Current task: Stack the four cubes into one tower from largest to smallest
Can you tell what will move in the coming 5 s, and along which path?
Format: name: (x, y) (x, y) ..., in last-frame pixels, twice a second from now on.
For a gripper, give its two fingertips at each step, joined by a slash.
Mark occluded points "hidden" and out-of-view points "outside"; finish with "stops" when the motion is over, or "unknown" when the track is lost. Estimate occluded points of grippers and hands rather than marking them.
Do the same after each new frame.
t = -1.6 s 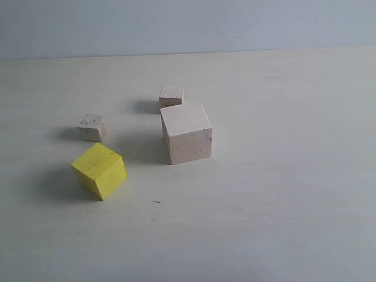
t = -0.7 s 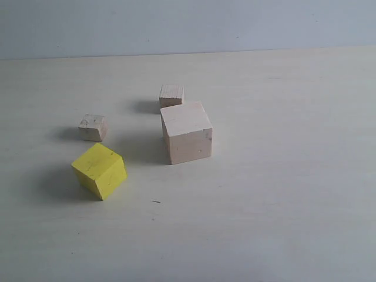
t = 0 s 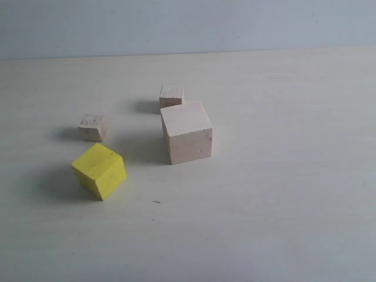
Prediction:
large wooden cube: (187, 133) (187, 133) (187, 133) (187, 133) (187, 133) (187, 133) (187, 133) (186, 134) (183, 137) (179, 140) (178, 140)
robot's left gripper: outside outside outside outside (57, 131)/(58, 131) (43, 155)/(43, 155) (37, 168)/(38, 169) (39, 165)/(40, 165) stops
robot's right gripper: outside outside outside outside (254, 89)/(254, 89) (192, 49)/(211, 51) (208, 57)/(209, 57) (200, 94)/(200, 94) (189, 107)/(189, 107) (189, 93)/(189, 94) (211, 122)/(212, 122)

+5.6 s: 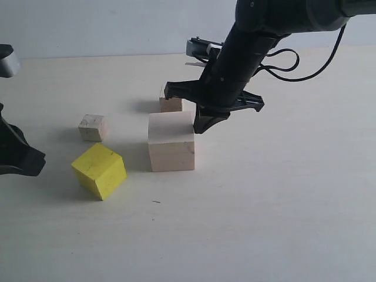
yellow cube: (99, 171) (99, 171) (99, 171) (99, 171) (99, 171) (99, 171) (108, 124) (117, 77) (142, 90) (162, 108) (167, 110)
robot's left gripper: (40, 168)/(40, 169) (40, 169)/(40, 169) (50, 168)/(80, 180) (81, 157)/(115, 175) (85, 146)/(115, 172) (90, 156)/(119, 180) (100, 136)/(123, 153) (107, 37)/(120, 64) (161, 67)/(161, 96) (171, 89)/(167, 117) (177, 94)/(174, 120)
robot's right gripper: (195, 132)/(196, 132) (204, 112)/(204, 112) (252, 32)/(252, 32) (310, 70)/(310, 70) (318, 80)/(319, 80) (318, 83)/(318, 83) (318, 86)/(319, 86) (335, 88)/(335, 88) (335, 101)/(335, 101) (334, 101)/(335, 101) (332, 104)/(333, 104)

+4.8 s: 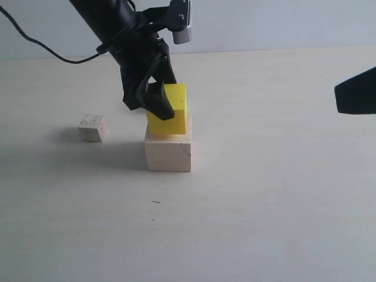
robot's left gripper: (174, 91)/(171, 119) (174, 95)/(171, 121) (173, 97)/(170, 123) (177, 99)/(174, 124) (176, 99)/(174, 124) (174, 98)/(172, 125) (174, 95)/(172, 126) (182, 84)/(182, 118) (184, 60)/(185, 97) outside outside
robot's right gripper: (332, 102)/(333, 102) (335, 117)/(335, 117) (335, 118)/(336, 118) (336, 119)/(336, 119) (336, 119)/(336, 119) (336, 119)/(336, 119) (337, 118)/(337, 118) (339, 118)/(339, 118) (339, 118)/(339, 118) (339, 118)/(339, 118) outside

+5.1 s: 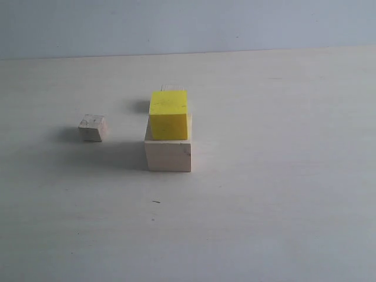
medium wooden cube: (172, 98) (172, 98) (172, 98) (172, 98) (172, 98) (172, 98) (172, 98) (172, 98) (172, 98) (172, 98) (141, 89)
robot's left gripper: outside outside outside (154, 9)/(186, 3) (156, 35)/(187, 28) (152, 58)/(186, 49) (147, 65)/(181, 61) (154, 81)/(188, 80) (159, 87)/(192, 87) (161, 96)/(189, 96) (133, 79)/(158, 84)

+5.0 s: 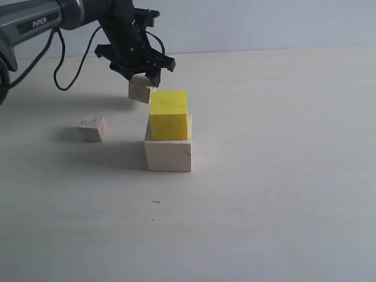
medium wooden cube: (141, 89) (138, 79) (135, 70) (140, 64) (180, 67) (174, 75) (169, 83) (166, 86) stops
robot's left gripper: (133, 79)/(158, 84) outside (113, 19)/(146, 14) (141, 63)/(182, 52) (163, 66)/(203, 55) (150, 72)/(189, 65) (151, 81)/(189, 76) (153, 83)/(190, 79) (149, 80)/(186, 76) (149, 81)/(187, 77) (152, 84)/(190, 79)
robot's right gripper: outside outside outside outside (356, 114)/(356, 114) (362, 113)/(363, 113) stops

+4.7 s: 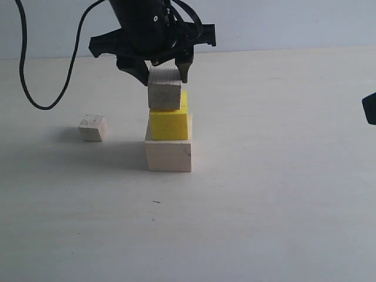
robot's left gripper: (150, 82)/(187, 79) (154, 83)/(191, 79) (152, 82)/(189, 78) (151, 85)/(188, 81) (151, 87)/(187, 83) (151, 88)/(190, 84) (148, 80)/(198, 73) (100, 33)/(156, 33) (53, 10)/(108, 20) (35, 32)/(83, 33) (65, 92)/(106, 95)

